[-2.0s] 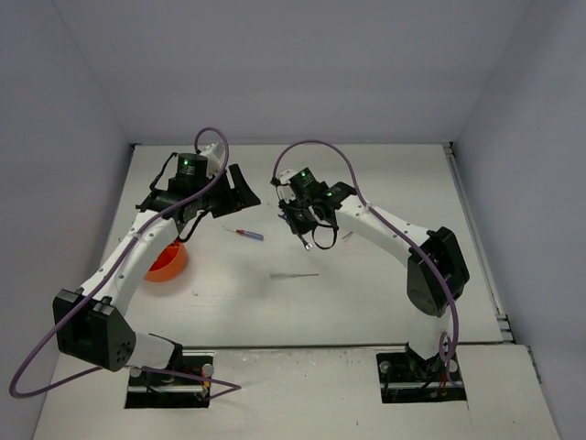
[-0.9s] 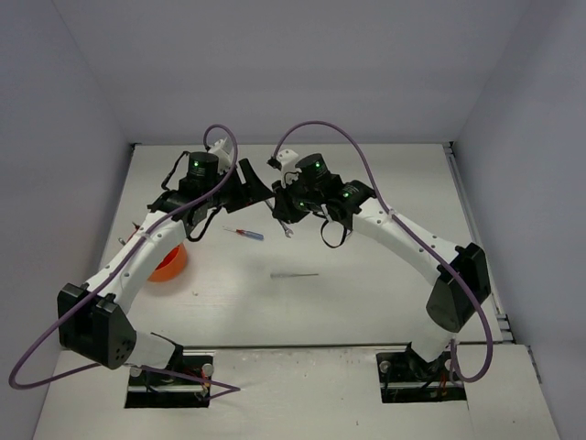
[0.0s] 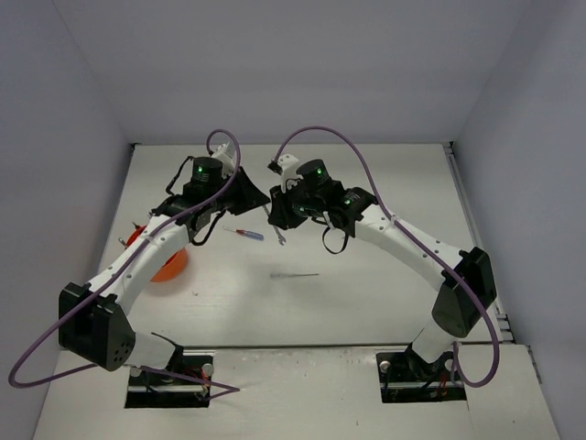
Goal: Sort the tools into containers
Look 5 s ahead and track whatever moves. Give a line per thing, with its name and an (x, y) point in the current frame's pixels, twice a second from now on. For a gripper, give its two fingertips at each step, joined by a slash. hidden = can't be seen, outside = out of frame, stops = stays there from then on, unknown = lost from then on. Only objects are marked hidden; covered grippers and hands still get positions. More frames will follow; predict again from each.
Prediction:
silver wrench: (272, 223) (209, 212) (171, 216) (163, 225) stops
clear-handled screwdriver: (293, 276) (293, 276) (293, 276) (293, 276) (293, 276) (293, 276) (293, 276) (293, 276) (292, 274) (280, 263) hidden
robot's left gripper: (266, 200)/(269, 199) (216, 193)/(219, 192) (157, 197)/(161, 195) (153, 205)/(156, 204) (149, 213)/(165, 204) (194, 211)/(211, 205) (259, 243)/(274, 248) (294, 265)/(304, 277) (287, 273)/(295, 284) (287, 271)/(289, 274) (221, 218)/(225, 219)
robot's right gripper: (269, 221)/(273, 218) (270, 222)/(288, 210) (279, 229)/(296, 217) (281, 232)/(299, 221) (285, 230)/(303, 219) (294, 235)/(311, 226) (338, 233)/(357, 231) (370, 225)/(389, 230) (370, 226)/(389, 231) (370, 226)/(389, 231) (363, 222)/(381, 226)

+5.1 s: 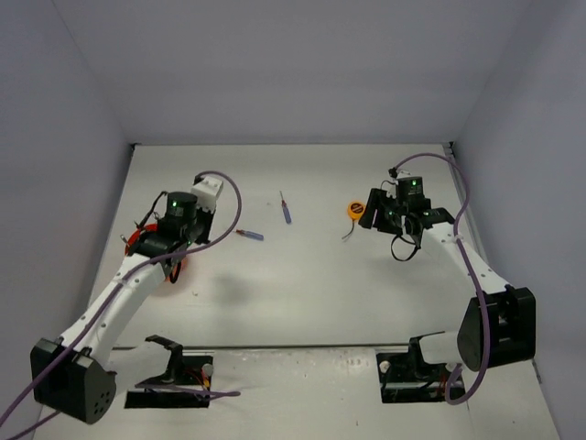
blue and red screwdriver: (286, 209) (286, 209) (286, 209) (286, 209) (286, 209) (286, 209) (286, 209) (285, 208) (276, 203) (267, 197) (260, 197)
robot's left gripper: (203, 222)/(207, 224) (171, 224)/(175, 225) (168, 236)/(172, 236) (163, 242)/(168, 243) (161, 244)/(170, 246) (156, 215)/(172, 214) (161, 203)/(188, 196) (167, 210)/(195, 202) (178, 209)/(206, 202) (210, 194)/(235, 185) (236, 189)/(257, 177)
robot's right gripper: (361, 222)/(378, 225) (357, 222)/(373, 225) (357, 221)/(373, 224) (356, 221)/(373, 223) (356, 221)/(373, 224) (331, 219)/(347, 218) (292, 202)/(307, 199) (280, 215)/(291, 211) (290, 214)/(294, 212) (282, 204)/(287, 202) (264, 208)/(268, 205)

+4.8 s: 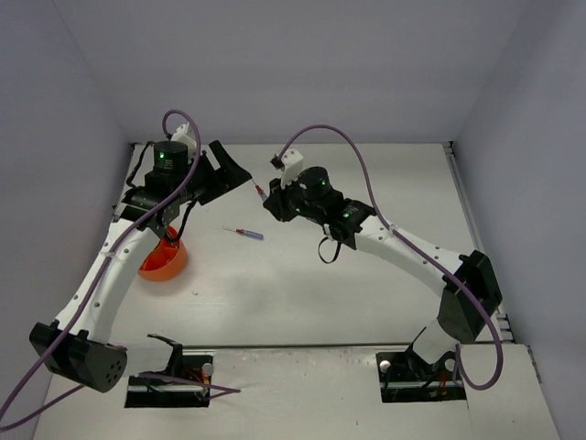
blue and red screwdriver: (245, 234) (245, 234) (245, 234) (245, 234) (245, 234) (245, 234) (245, 234) (245, 234) (245, 234) (248, 233) (255, 224)
robot's left gripper: (228, 188)/(250, 175) (244, 195)/(262, 185) (255, 198)/(264, 193) (259, 199)/(263, 197) (204, 193)/(210, 194) (162, 239)/(167, 241) (160, 235)/(168, 237) (155, 235)/(171, 238) (156, 215)/(187, 213) (170, 222)/(200, 218) (192, 222)/(219, 214)
robot's right gripper: (266, 203)/(270, 200) (263, 207)/(267, 204) (262, 209)/(266, 205) (262, 211)/(268, 206) (264, 227)/(285, 210) (271, 232)/(292, 215) (276, 233)/(297, 217) (257, 231)/(274, 216) (246, 241)/(257, 227) (250, 241)/(256, 234) (268, 247)/(271, 243)

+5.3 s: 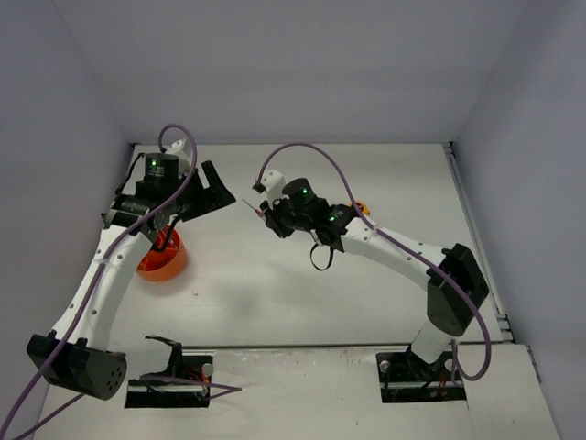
blue and red screwdriver: (260, 214) (259, 209) (259, 208) (258, 208) (241, 209) (214, 210) hidden hidden hidden hidden hidden
robot's left gripper: (211, 208)/(235, 199) (235, 202)/(256, 192) (243, 205)/(260, 196) (255, 206)/(263, 201) (252, 205)/(256, 202) (167, 222)/(173, 221) (149, 240)/(155, 239) (147, 247)/(158, 245) (146, 246)/(166, 242) (161, 218)/(187, 212) (181, 221)/(206, 217)
robot's right gripper: (267, 224)/(271, 220) (264, 218)/(268, 215) (262, 216)/(266, 213) (262, 215)/(265, 212) (255, 222)/(272, 206) (269, 224)/(288, 209) (278, 225)/(297, 212) (286, 221)/(305, 209) (302, 210)/(324, 204) (337, 203)/(360, 206) (346, 209)/(367, 213)

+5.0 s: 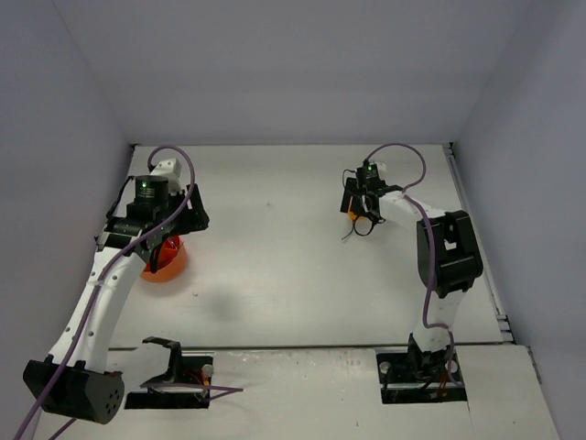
yellow tape measure: (357, 210) (357, 210) (357, 210) (357, 209) (351, 209) (318, 209) (288, 210) (275, 214) (272, 214) (259, 209) (225, 202)
robot's left gripper: (181, 221)/(206, 217) (193, 218)/(218, 215) (198, 219)/(223, 217) (199, 220)/(224, 218) (201, 223)/(225, 221) (219, 210)/(242, 209) (243, 208)/(262, 203) (253, 212)/(272, 206) (261, 212)/(275, 206) (270, 209)/(276, 206) (239, 205)/(245, 203)
robot's right gripper: (346, 209)/(367, 213) (347, 219)/(363, 222) (345, 221)/(372, 222) (348, 216)/(374, 211) (347, 215)/(362, 211) (316, 218)/(331, 210) (281, 219)/(293, 205) (273, 225)/(285, 209) (270, 224)/(282, 209) (268, 221)/(280, 205) (263, 223)/(283, 197)

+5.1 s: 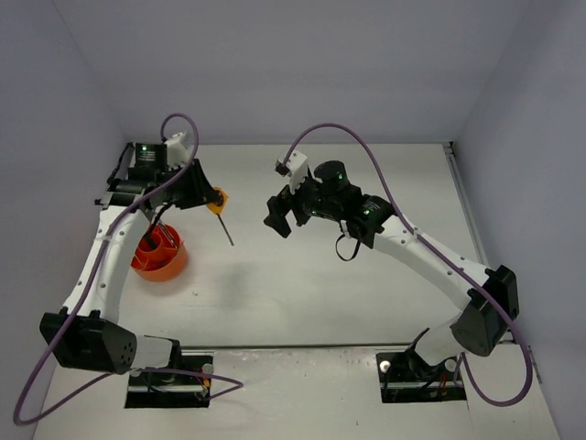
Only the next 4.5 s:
yellow tape measure: (216, 200) (142, 197) (124, 203) (134, 218) (136, 226) (137, 226) (139, 225) (140, 225) hidden hidden
robot's left gripper: (211, 199)/(218, 198) (134, 195)/(143, 195) (125, 201)/(133, 203) (132, 217)/(139, 219) (137, 232)/(144, 233) (138, 231)/(145, 233) (138, 230)/(147, 233) (143, 226)/(151, 230) (132, 210)/(142, 215) (102, 169)/(136, 172)
robot's right gripper: (265, 220)/(286, 195) (281, 232)/(303, 209) (293, 239)/(315, 215) (295, 239)/(317, 215) (296, 243)/(318, 220) (296, 243)/(318, 220) (296, 242)/(318, 219) (296, 242)/(318, 219) (297, 242)/(319, 219) (346, 182)/(386, 169)

